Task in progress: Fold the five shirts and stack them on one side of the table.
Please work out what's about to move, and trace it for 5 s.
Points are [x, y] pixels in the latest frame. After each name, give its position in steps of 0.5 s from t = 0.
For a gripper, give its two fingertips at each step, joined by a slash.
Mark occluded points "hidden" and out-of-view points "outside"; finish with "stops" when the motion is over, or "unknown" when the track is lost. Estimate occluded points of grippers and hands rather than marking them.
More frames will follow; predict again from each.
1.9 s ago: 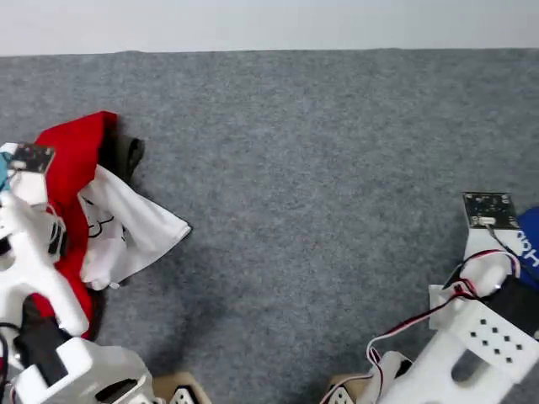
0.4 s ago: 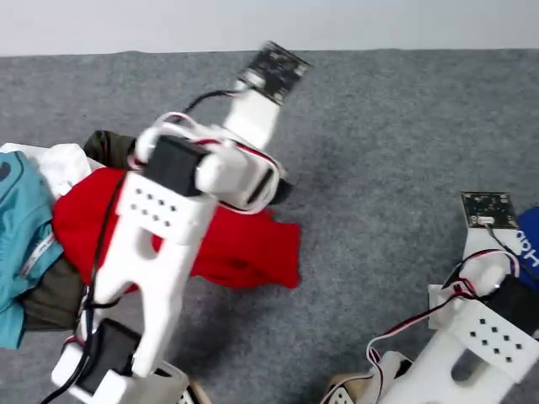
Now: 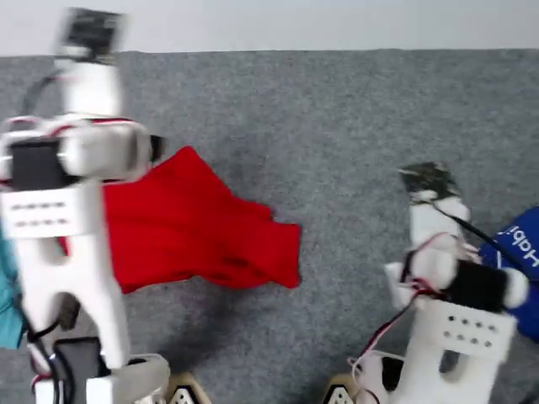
red shirt: [167, 226] [167, 226] [167, 226] [168, 225] [170, 224] [211, 214] [253, 216] stops
left gripper: [157, 158]/[104, 158] [35, 187]/[2, 199] [30, 195]/[0, 210] [33, 199]/[0, 214] [35, 202]/[0, 217] [52, 192]/[8, 210] [99, 185]/[49, 192] [205, 250]/[188, 224] [247, 281]/[243, 243] [246, 290]/[242, 253] [245, 289]/[242, 264]
right gripper: [413, 257]/[426, 254] [278, 229]/[296, 214] [214, 224]/[237, 205] [235, 201]/[251, 189] [257, 178]/[264, 173] [367, 158]/[376, 155] [421, 178]/[430, 177] [406, 169]/[414, 167] [400, 166]/[408, 163] stops

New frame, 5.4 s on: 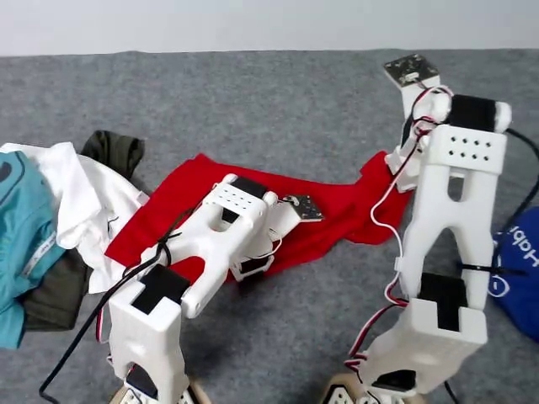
red shirt: [251, 216] [260, 207] [269, 197] [251, 202] [185, 241] [175, 254] [172, 256] [171, 256] [169, 257] [168, 257] [168, 253]
left gripper: [244, 284]/[242, 273] [209, 238]/[204, 229] [173, 192]/[166, 185] [135, 143]/[126, 139] [81, 146]/[72, 145] [74, 197]/[66, 195] [57, 215]/[49, 215] [52, 223]/[43, 223] [46, 231]/[38, 231] [42, 237]/[34, 237] [40, 237]/[32, 237]
right gripper: [397, 166]/[405, 163] [413, 150]/[421, 148] [429, 135]/[437, 132] [453, 145]/[461, 141] [414, 172]/[424, 167] [285, 239]/[295, 229] [236, 271]/[243, 251] [223, 272]/[228, 256] [209, 272]/[212, 260] [198, 269]/[200, 261] [211, 242]/[214, 234]

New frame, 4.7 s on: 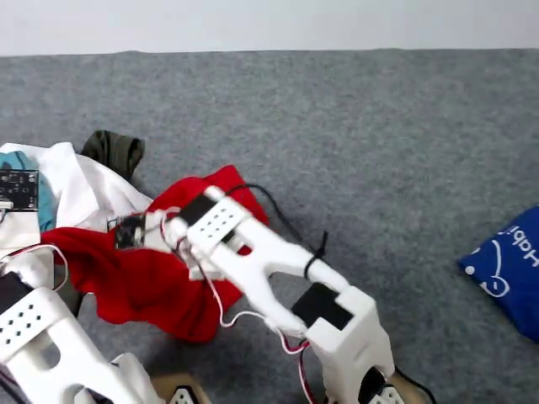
red shirt: [167, 256] [168, 251] [170, 253] [175, 237] [224, 194] [257, 179] [257, 190] [250, 248] [261, 251] stops
left gripper: [42, 237]/[34, 237] [39, 237]/[30, 237] [39, 237]/[30, 237] [40, 231]/[32, 231] [71, 178]/[63, 177] [83, 163]/[75, 162] [83, 172]/[74, 170] [116, 207]/[108, 205] [133, 214]/[125, 211] [135, 210]/[126, 208] [130, 211]/[122, 208]
right gripper: [197, 263]/[199, 254] [221, 229]/[225, 221] [224, 239]/[231, 229] [229, 200]/[233, 193] [335, 148]/[341, 141] [395, 134]/[401, 127] [403, 140]/[409, 133] [322, 219]/[328, 212] [307, 242]/[318, 226] [303, 251]/[313, 226] [305, 255]/[312, 230]

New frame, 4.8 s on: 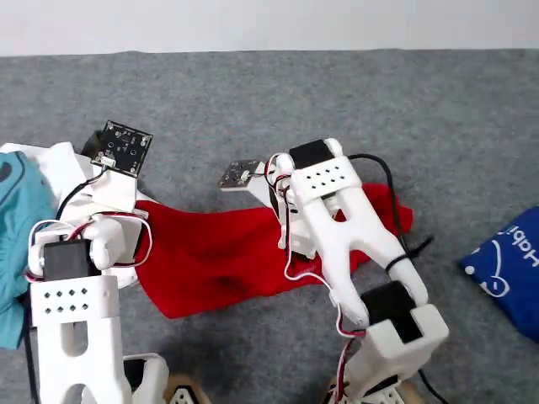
red shirt: [264, 247] [262, 247] [262, 247] [261, 247] [251, 227] [257, 207] [268, 226] [280, 244] [281, 197] [288, 198] [294, 230]
left gripper: [135, 210]/[126, 208] [123, 211]/[115, 209] [123, 211]/[115, 209] [125, 210]/[116, 207] [99, 176]/[91, 174] [59, 144]/[51, 143] [32, 156]/[25, 157] [5, 168]/[0, 172] [8, 118]/[1, 121] [8, 111]/[1, 114] [39, 134]/[33, 137]
right gripper: [300, 254]/[307, 229] [312, 256]/[318, 232] [312, 258]/[316, 249] [303, 232]/[307, 224] [346, 184]/[352, 177] [411, 177]/[419, 171] [455, 206]/[467, 203] [499, 234]/[515, 234] [515, 177]/[529, 175] [522, 174]/[535, 171] [493, 191]/[507, 188]

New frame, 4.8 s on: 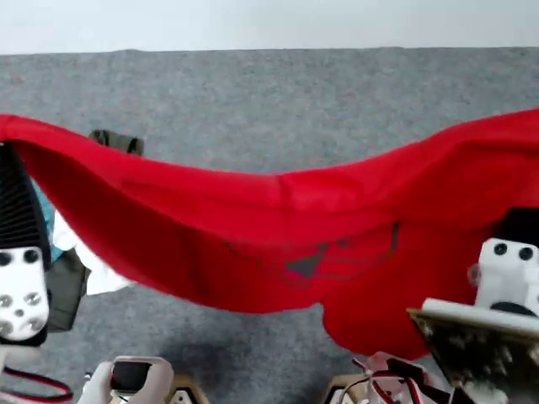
red shirt: [295, 231] [294, 228] [293, 225] [296, 214] [295, 218] [295, 235] [297, 225] [300, 215] [301, 214] [298, 211] [296, 211]
left gripper: [5, 136]/[0, 141] [89, 130]/[83, 130] [174, 123]/[166, 120] [183, 108]/[175, 106] [180, 136]/[173, 133] [174, 185]/[168, 178] [173, 181]/[168, 174] [172, 177]/[167, 170] [171, 177]/[166, 170] [163, 158]/[158, 152] [162, 153]/[156, 146]
right gripper: [519, 209]/[534, 207] [455, 163]/[466, 160] [391, 118]/[398, 113] [396, 102]/[404, 97] [398, 118]/[405, 114] [384, 163]/[391, 157] [372, 135]/[380, 128] [360, 107]/[370, 98] [358, 109]/[368, 100] [373, 116]/[381, 107] [371, 127]/[381, 117]

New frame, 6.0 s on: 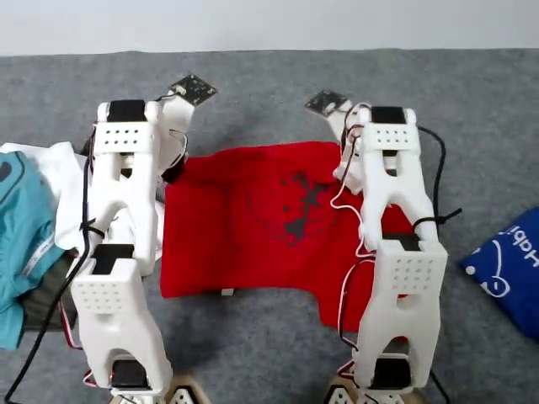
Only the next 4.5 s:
red shirt: [296, 226] [297, 223] [297, 223] [297, 223] [297, 223] [297, 223] [298, 221] [298, 219] [299, 227] [301, 238]
left gripper: [173, 178]/[168, 171] [176, 180]/[170, 173] [180, 180]/[174, 173] [180, 180]/[174, 173] [184, 186]/[178, 179] [184, 194]/[177, 188] [188, 187]/[181, 181] [186, 176]/[179, 170] [167, 187]/[160, 180] [158, 205]/[152, 198]
right gripper: [344, 178]/[360, 165] [351, 153]/[366, 141] [347, 170]/[364, 157] [358, 175]/[374, 163] [358, 165]/[373, 158] [354, 160]/[363, 156] [355, 142]/[363, 138] [372, 121]/[380, 117] [394, 146]/[402, 141] [401, 190]/[408, 185]

